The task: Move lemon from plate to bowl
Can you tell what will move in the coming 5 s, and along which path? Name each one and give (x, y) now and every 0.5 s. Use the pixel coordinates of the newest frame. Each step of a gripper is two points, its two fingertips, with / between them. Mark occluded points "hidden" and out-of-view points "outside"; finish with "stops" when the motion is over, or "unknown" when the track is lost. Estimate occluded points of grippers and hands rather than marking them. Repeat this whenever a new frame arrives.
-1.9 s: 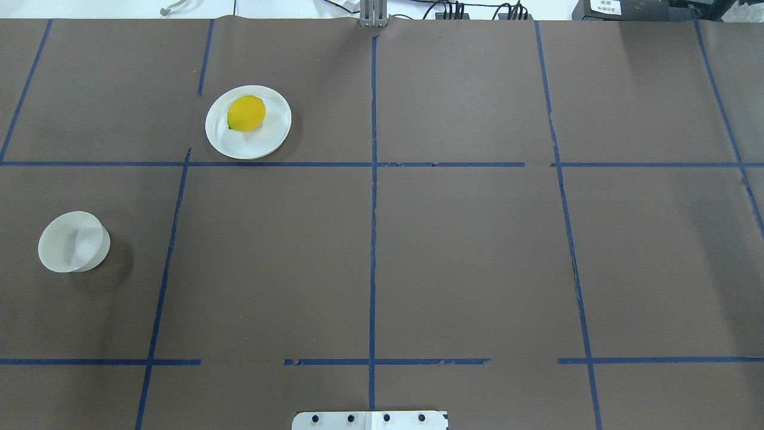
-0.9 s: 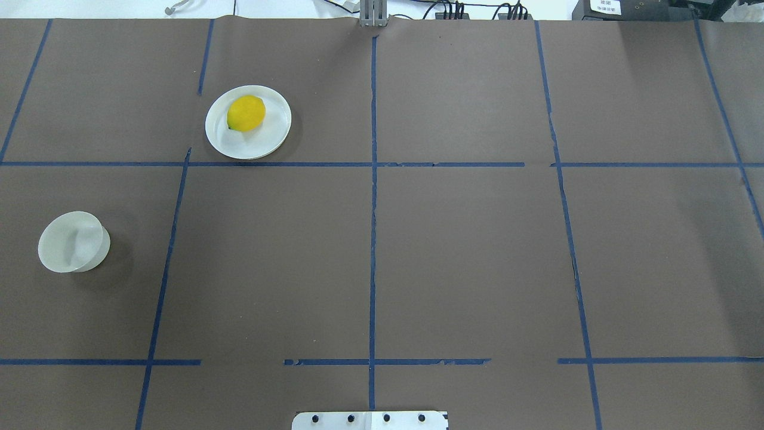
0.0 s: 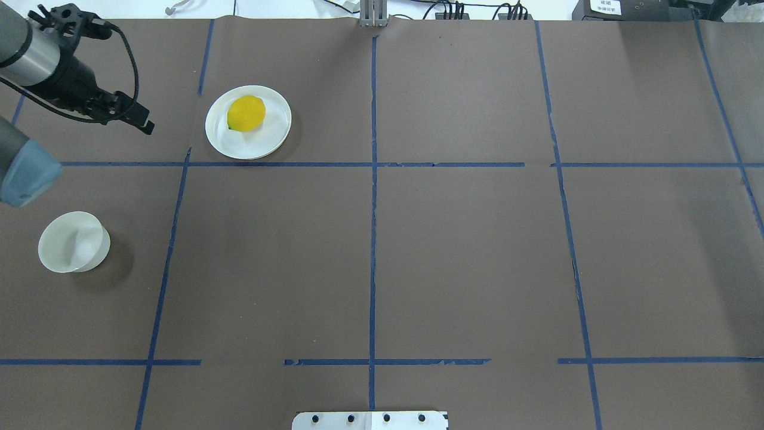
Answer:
yellow lemon: (246, 113) (246, 113) (246, 113) (246, 113) (246, 113) (245, 115) (237, 105) (202, 114) (143, 143) (85, 191) (69, 230)
black robot gripper: (104, 122)/(150, 130) (172, 110)/(218, 110) (199, 104)/(246, 104) (210, 110)/(256, 110) (219, 118)/(264, 118) (224, 120)/(265, 121) (218, 108)/(257, 110) (183, 115)/(223, 118) (123, 145)/(165, 149) (63, 195)/(108, 197) (48, 232)/(93, 233)

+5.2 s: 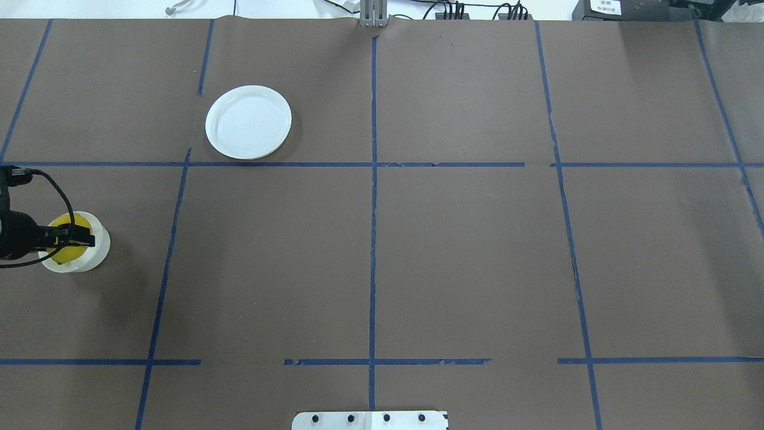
black robot gripper: (48, 240)/(93, 241) (43, 245)/(88, 247) (28, 237)/(75, 240) (11, 229)/(62, 233) (2, 225)/(56, 229) outside outside outside outside outside outside

